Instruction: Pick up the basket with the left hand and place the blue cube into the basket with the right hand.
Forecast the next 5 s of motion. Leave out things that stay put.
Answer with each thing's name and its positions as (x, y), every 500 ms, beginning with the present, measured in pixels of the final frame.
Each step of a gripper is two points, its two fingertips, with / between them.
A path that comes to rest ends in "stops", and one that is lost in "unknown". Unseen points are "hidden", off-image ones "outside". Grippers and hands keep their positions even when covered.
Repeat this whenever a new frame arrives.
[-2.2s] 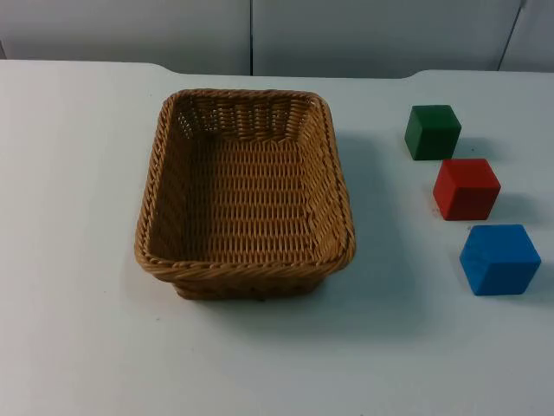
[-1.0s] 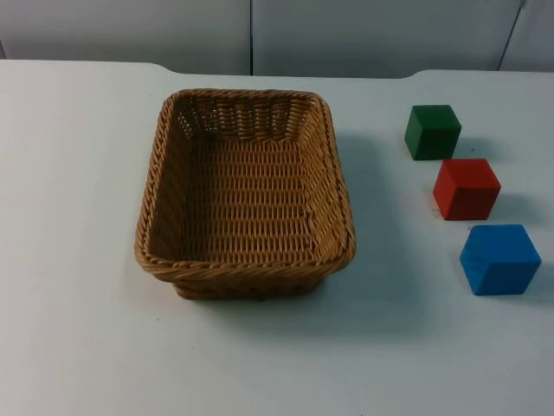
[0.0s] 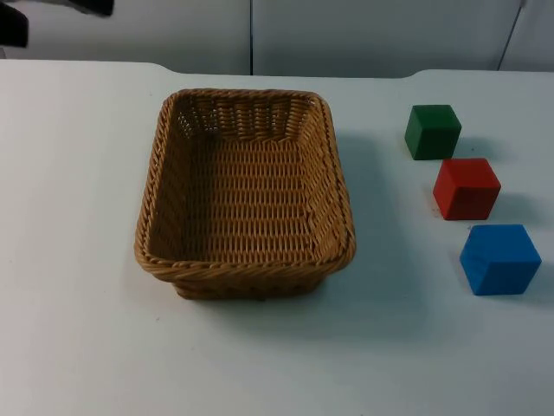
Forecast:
brown wicker basket: (245, 193) (245, 193) (245, 193) (247, 193) (249, 192) (249, 196) (248, 201) (220, 203) (160, 191) (134, 174) (127, 177)
robot's left gripper: (35, 37)/(103, 17) (170, 103)/(229, 92) (167, 136)/(225, 128) (154, 148)/(211, 142) (172, 173)/(226, 167) (180, 199)/(213, 196) (192, 196)/(201, 195) (188, 193)/(197, 191) (81, 178)/(90, 174) (64, 160)/(74, 156) (58, 168)/(68, 164)

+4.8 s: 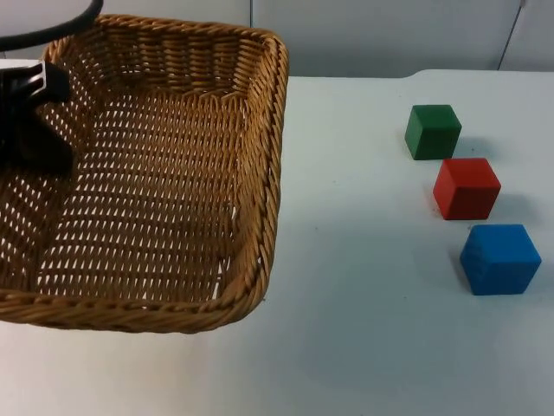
blue cube: (499, 259) (499, 259) (499, 259) (499, 259) (499, 259) (499, 259) (499, 259) (501, 260) (499, 230) (493, 186) hidden
robot's right gripper: outside outside outside (548, 213)/outside (470, 224)/outside (456, 249)/(538, 261) (447, 249)/(518, 259) (474, 259)/(522, 264) (481, 229)/(532, 234) (451, 154)/(509, 155) outside

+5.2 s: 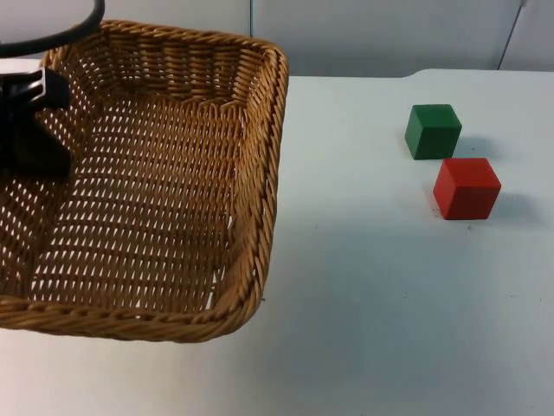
brown wicker basket: (123, 184) (123, 190) (124, 196) (121, 205) (118, 209) (119, 207) (121, 205) (116, 193) (112, 181) (119, 218) (119, 235)
blue cube: hidden hidden (174, 124) (168, 141) (160, 166) (158, 172) (158, 168) (146, 157) (133, 146) (140, 189) (133, 205)
robot's left gripper: (55, 173)/(66, 169) (55, 173)/(66, 170) (59, 188)/(69, 184) (58, 190)/(69, 187) (58, 195)/(68, 191) (57, 194)/(68, 191) (58, 193)/(69, 189) (55, 190)/(65, 186) (39, 177)/(50, 173) (55, 213)/(65, 209) (48, 240)/(58, 237)
robot's right gripper: outside outside (143, 101)/(202, 91) (133, 135)/(190, 124) (121, 159)/(193, 143) (136, 150)/(216, 131) (139, 52)/(232, 35) outside outside outside outside

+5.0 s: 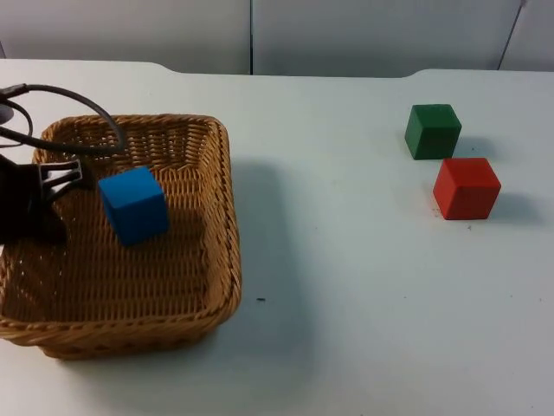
robot's left gripper: (48, 240)/(58, 237) (21, 241)/(61, 232) outside/(73, 204) outside outside outside outside outside outside outside outside

